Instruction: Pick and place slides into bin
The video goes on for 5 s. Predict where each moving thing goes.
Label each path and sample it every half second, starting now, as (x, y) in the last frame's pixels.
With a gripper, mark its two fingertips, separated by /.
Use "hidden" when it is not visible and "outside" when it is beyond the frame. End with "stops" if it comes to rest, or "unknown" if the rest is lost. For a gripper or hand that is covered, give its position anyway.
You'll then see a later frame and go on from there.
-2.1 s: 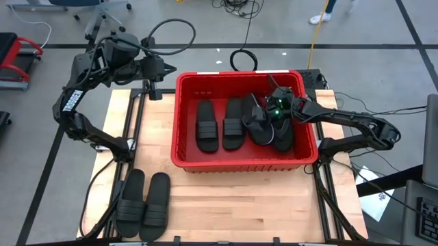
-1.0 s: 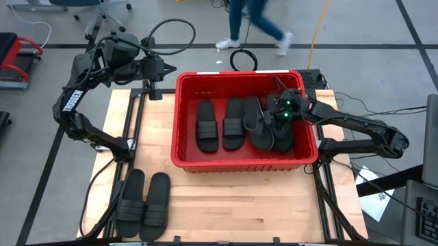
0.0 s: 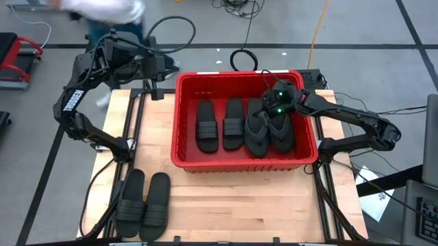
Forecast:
black slide sandal: (155, 207) (155, 207) (155, 207) (155, 207) (155, 207) (155, 207) (155, 207) (155, 207) (159, 205) (166, 207) (152, 164)
black slide sandal: (130, 204) (130, 204) (130, 204) (130, 204) (130, 204) (130, 204) (130, 204) (130, 204) (131, 204) (138, 207) (139, 207)
robot's left gripper: (178, 68)/(178, 69) (174, 98)/(174, 98) (186, 135)/(186, 135) (177, 152)/(177, 152) (157, 187)/(157, 187) (156, 207)/(155, 208) (158, 204)/(156, 214) (156, 208)/(153, 218) (159, 216)/(159, 217) (161, 225)/(161, 225) (151, 187)/(151, 187)
robot's right gripper: (252, 114)/(252, 114) (250, 105)/(250, 105) (257, 109)/(257, 109) (260, 116)/(260, 116) (259, 117)/(259, 117) (265, 115)/(265, 115) (265, 121)/(265, 121) stops

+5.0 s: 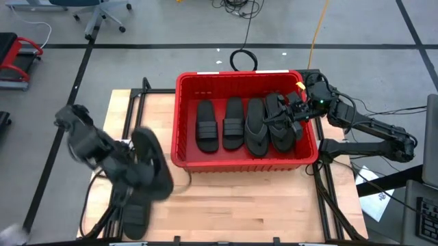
black slide sandal: (152, 164) (194, 132) (227, 110) (231, 116) (232, 121) (233, 126) (233, 122) stops
robot's left gripper: (151, 187)/(151, 187) (187, 123)/(187, 123) (223, 127)/(223, 127) (230, 128)/(230, 128) (230, 140)/(230, 140) (234, 135)/(234, 136) (235, 125)/(233, 129) (234, 118)/(231, 125) (225, 101)/(223, 110) (176, 118)/(176, 118) (186, 120)/(186, 120)
robot's right gripper: (265, 121)/(265, 121) (264, 117)/(264, 117) (264, 111)/(264, 111) (264, 103)/(264, 103) (264, 105)/(264, 105) (264, 106)/(264, 106) (264, 107)/(264, 107) (264, 107)/(264, 107) (264, 107)/(264, 107) (264, 113)/(264, 113) (265, 106)/(265, 106)

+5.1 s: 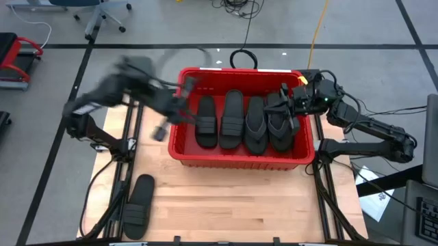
black slide sandal: (139, 207) (139, 207) (139, 207) (139, 207) (139, 207) (139, 207) (139, 207) (140, 208) (142, 167) (147, 147) (153, 126)
robot's left gripper: (201, 125)/(201, 125) (204, 120)/(204, 120) (175, 158)/(175, 158) (155, 202)/(154, 203) (140, 211)/(137, 218) (140, 206)/(138, 215) (136, 211)/(135, 217) (133, 220)/(133, 220) (141, 183)/(141, 183) (147, 133)/(147, 133) (149, 140)/(149, 140)
robot's right gripper: (264, 108)/(264, 108) (271, 124)/(271, 124) (280, 127)/(280, 127) (279, 126)/(279, 126) (280, 124)/(280, 124) (275, 124)/(275, 124) (275, 125)/(275, 125) (275, 125)/(275, 125) (275, 125)/(275, 125) (274, 122)/(274, 122) (276, 119)/(276, 119)

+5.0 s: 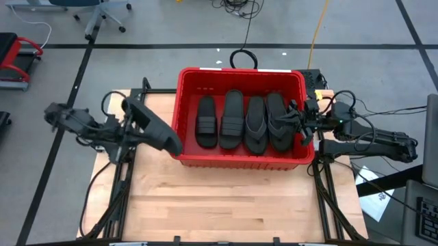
black slide sandal: (153, 126) (163, 120) (189, 105) (200, 104) (200, 103) (202, 105) (203, 109) (205, 113) (206, 116) (206, 119) (207, 122)
robot's left gripper: (149, 140)/(149, 140) (163, 131)/(163, 131) (190, 115)/(190, 115) (199, 115)/(199, 115) (200, 115)/(200, 115) (199, 114)/(199, 114) (200, 117)/(200, 118) (201, 127)/(201, 127) (209, 128)/(209, 129) stops
robot's right gripper: (276, 119)/(276, 119) (274, 118)/(274, 118) (274, 126)/(274, 126) (277, 126)/(277, 126) (278, 123)/(278, 122) (277, 126)/(273, 119) (273, 122)/(273, 122) (273, 115)/(273, 115) (273, 115)/(272, 110) (272, 117)/(272, 113) (273, 116)/(273, 116)

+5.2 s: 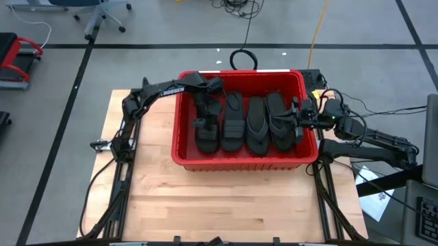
robot's left gripper: (210, 129)/(209, 129) (210, 124)/(209, 129) (214, 107)/(212, 118) (214, 100)/(214, 101) (223, 107)/(223, 107) (200, 101)/(200, 101) (182, 109)/(182, 109) (162, 109)/(162, 109) (159, 114)/(159, 114) (157, 116)/(157, 117) (157, 117)/(157, 118)
robot's right gripper: (273, 116)/(273, 116) (273, 117)/(273, 116) (273, 119)/(273, 117) (278, 113)/(278, 111) (296, 115)/(296, 115) (321, 122)/(321, 122) (292, 126)/(292, 126) (281, 129)/(281, 128) (277, 131)/(277, 131) (277, 131)/(277, 131) (276, 136)/(276, 136)

